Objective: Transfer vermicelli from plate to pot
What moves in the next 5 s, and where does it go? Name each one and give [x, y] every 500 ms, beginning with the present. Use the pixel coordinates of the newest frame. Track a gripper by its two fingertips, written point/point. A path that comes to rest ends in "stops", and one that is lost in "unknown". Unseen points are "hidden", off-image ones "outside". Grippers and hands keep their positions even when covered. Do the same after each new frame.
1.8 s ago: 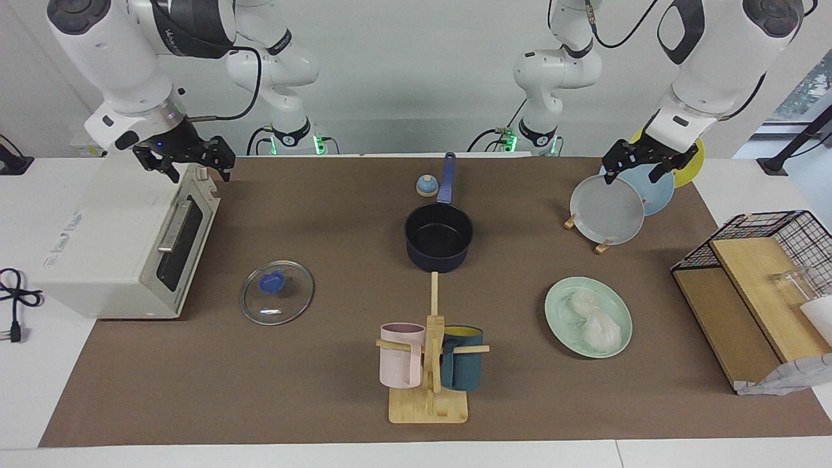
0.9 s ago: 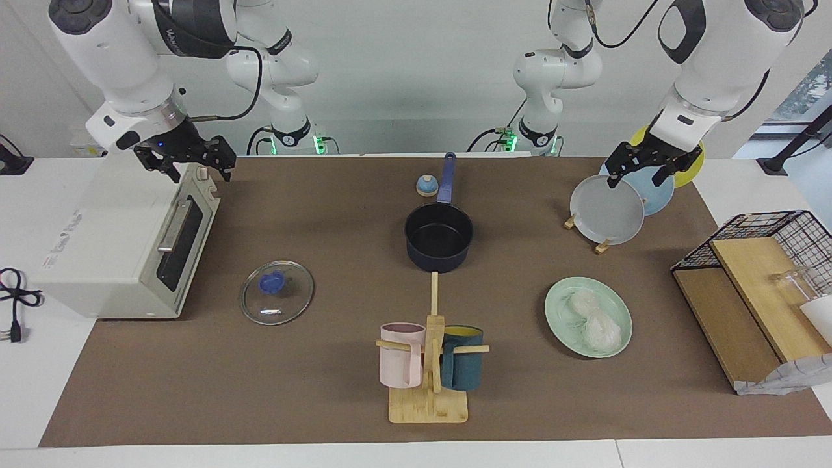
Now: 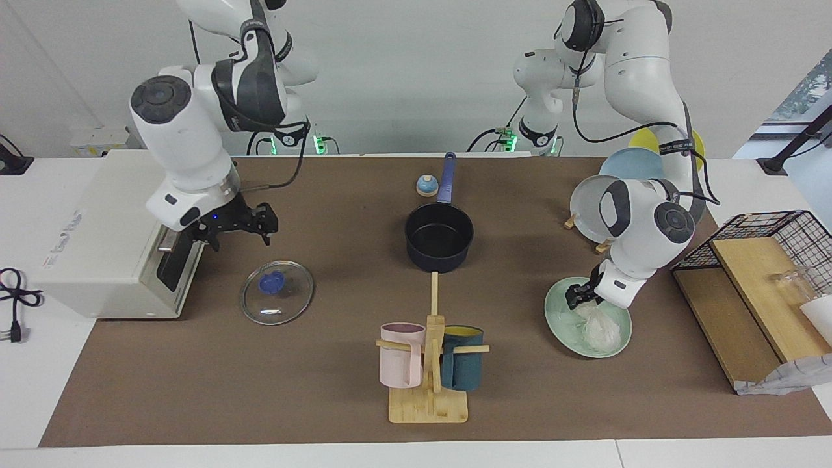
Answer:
white vermicelli bundle: [595, 321] [599, 327] [555, 260] [496, 228] [454, 234] [442, 238] stops
glass lid with blue knob: [277, 291] [277, 291] [277, 291] [277, 291] [277, 291] [276, 291] [276, 291] [281, 286] [333, 259] [389, 236] [423, 230]
robot's left gripper: [573, 308]/[598, 303] [585, 310]/[596, 308] [564, 245]/[573, 244] [445, 203]/[454, 203] [437, 221]/[444, 221] [431, 230]/[439, 229] [440, 192]/[475, 191] [566, 195]/[606, 195] [601, 202]/[641, 202] [609, 185]/[652, 184] [608, 183]/[651, 182]
robot's right gripper: [217, 246]/[264, 241] [240, 284]/[282, 278] [251, 291]/[289, 281] [256, 294]/[292, 283] [256, 293]/[291, 281] [259, 294]/[288, 283] [260, 293]/[285, 283] [264, 286]/[290, 275] [315, 256]/[343, 249] [385, 225]/[412, 223] [417, 222]/[443, 223]

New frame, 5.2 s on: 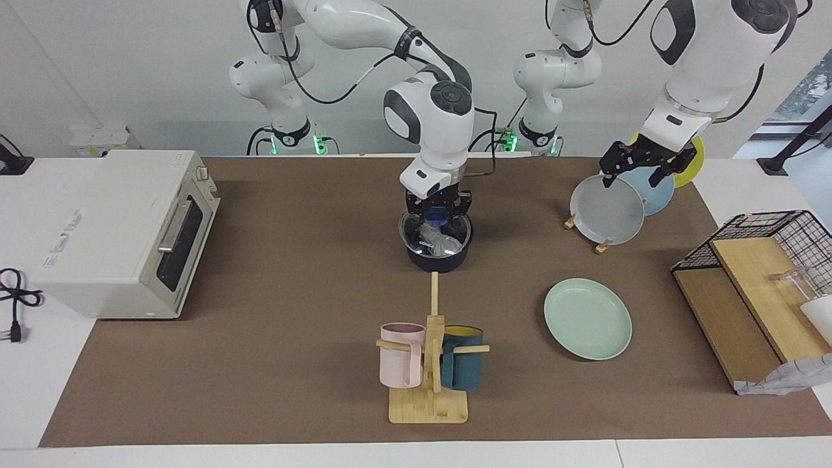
robot's right gripper: [424, 226]/[449, 227] [427, 228]/[452, 229] [428, 226]/[453, 227] [428, 225]/[453, 226] [426, 224]/[451, 225] [428, 223]/[453, 224] [423, 221]/[458, 223] [392, 229]/[431, 232] [277, 220]/[322, 222] [217, 190]/[264, 190] [184, 191]/[231, 189]

